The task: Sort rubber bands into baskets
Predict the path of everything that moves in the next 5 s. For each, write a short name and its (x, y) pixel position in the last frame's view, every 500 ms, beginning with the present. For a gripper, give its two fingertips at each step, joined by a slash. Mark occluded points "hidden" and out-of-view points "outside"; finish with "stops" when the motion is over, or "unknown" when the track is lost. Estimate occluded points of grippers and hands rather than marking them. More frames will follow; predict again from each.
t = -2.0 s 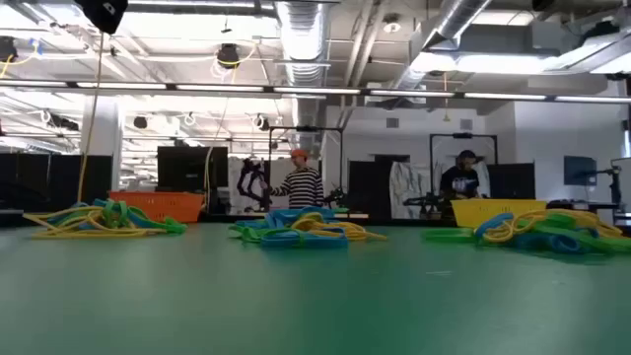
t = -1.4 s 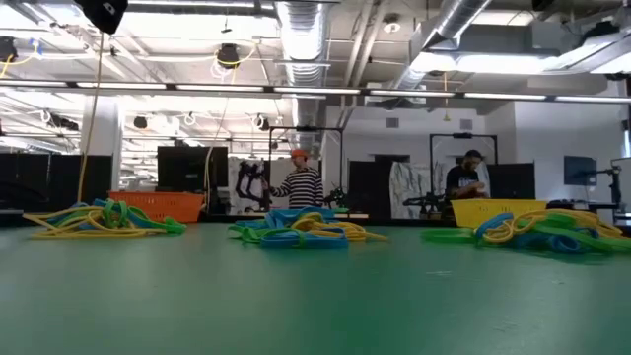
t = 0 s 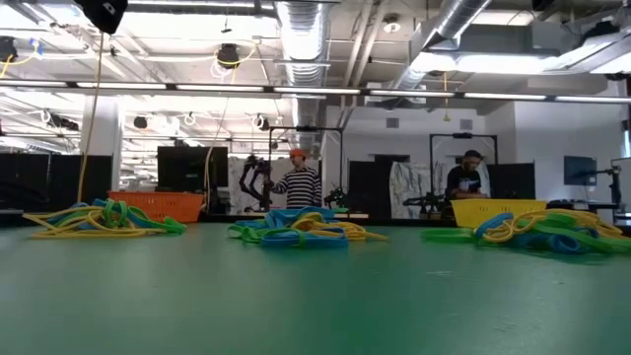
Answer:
robot's left gripper: outside outside outside outside outside outside outside outside outside (152, 4)/(152, 4) (171, 35)/(171, 35)

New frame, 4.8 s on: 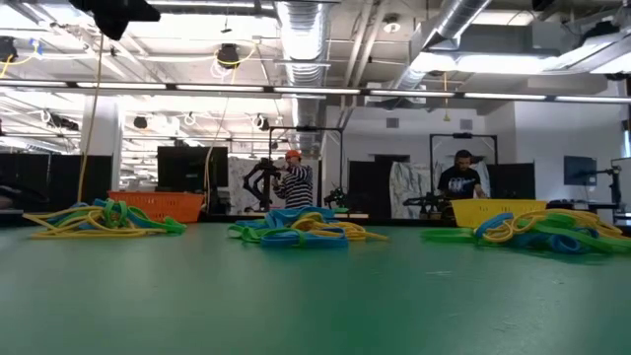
green rubber band: (134, 215) (134, 215) (134, 215) (134, 215) (134, 215) (135, 216) (156, 203) (167, 186) (164, 171) hidden hidden
robot's left gripper: (163, 23)/(163, 23) (181, 49)/(179, 45) (176, 109)/(170, 101) (168, 163)/(160, 161) (156, 196)/(147, 199) (139, 222)/(134, 223) (154, 207)/(154, 207) (190, 150)/(190, 150) (166, 150)/(166, 150) (146, 187)/(146, 187) (155, 176)/(160, 182)

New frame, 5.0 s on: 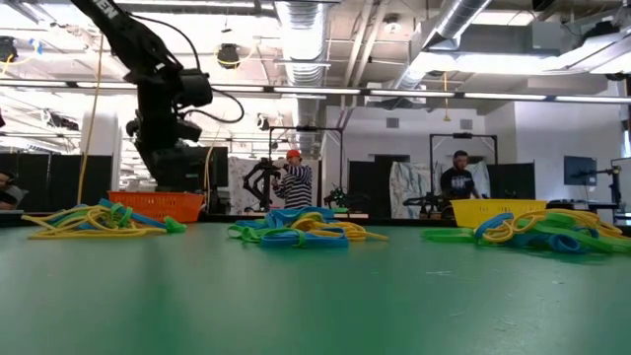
green rubber band: (175, 226) (175, 226) (175, 226) (175, 226) (176, 227) (177, 227) (177, 227) (177, 227) (182, 218) (189, 190) (181, 168)
robot's left gripper: (155, 176)/(160, 182) (184, 157)/(185, 151) (175, 162)/(169, 158) (170, 213)/(164, 218) (181, 226)/(179, 228) (180, 228)/(180, 228) (180, 228)/(180, 228) (180, 228)/(180, 228) (179, 227)/(179, 227) (197, 174)/(197, 174) (181, 158)/(181, 158)

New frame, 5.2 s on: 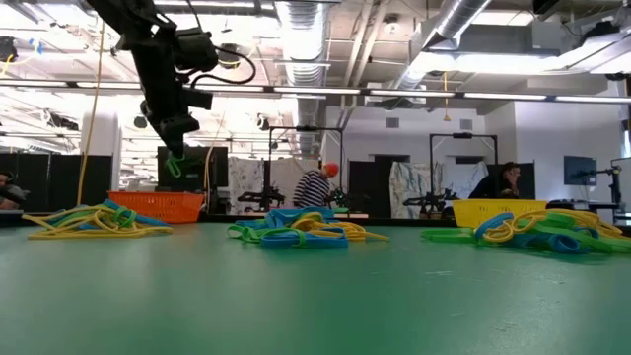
green rubber band: (175, 166) (165, 177) hidden hidden hidden hidden hidden hidden hidden hidden hidden
green rubber band: (124, 217) (124, 217) (124, 217) (124, 217) (124, 217) (124, 217) (133, 217) (150, 209) (191, 172) (202, 154) (185, 159)
robot's left gripper: (177, 160)/(177, 160) (167, 164)/(168, 165) (171, 169)/(176, 168) (148, 165)/(145, 160) (121, 189)/(110, 186) (125, 198)/(116, 197) (121, 221)/(115, 221) (156, 209)/(156, 209) (193, 158)/(193, 158) (203, 147)/(203, 147) (177, 158)/(177, 158)

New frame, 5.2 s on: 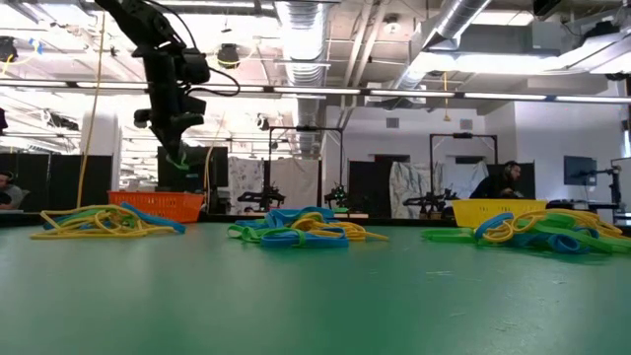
green rubber band: (246, 233) (246, 233) (246, 233) (246, 233) (246, 233) (246, 233) (246, 233) (244, 233) (239, 233) (223, 193) (215, 139)
robot's left gripper: (174, 159)/(174, 159) (159, 188)/(162, 189) (166, 188)/(173, 191) (193, 152)/(196, 152) (189, 128)/(185, 123) (230, 160)/(222, 156) (227, 236)/(214, 237) (242, 233)/(234, 234) (228, 236)/(228, 236) (239, 163)/(239, 163) (205, 129)/(205, 129)

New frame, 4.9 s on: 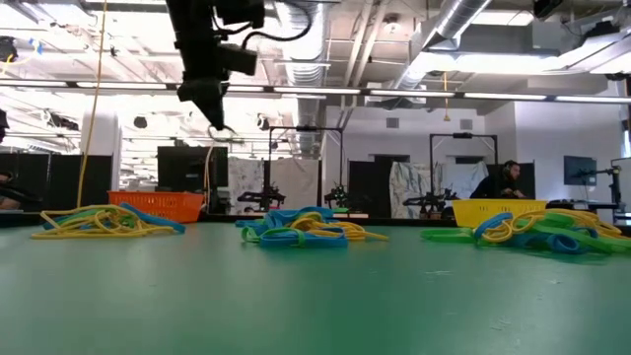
green rubber band: (225, 135) (189, 149) (169, 167) (167, 175) hidden hidden hidden hidden hidden hidden hidden
robot's left gripper: (216, 130)/(216, 130) (180, 139)/(180, 139) (156, 163)/(156, 163) (154, 168)/(155, 169) (154, 166)/(159, 170) (171, 169)/(175, 172) (199, 166)/(201, 168) (197, 161)/(194, 161) (206, 149)/(200, 148) (221, 125)/(215, 123) (220, 167)/(214, 167)
robot's right gripper: outside outside outside outside outside outside outside outside outside (446, 50)/(440, 56) (499, 168)/(487, 169)

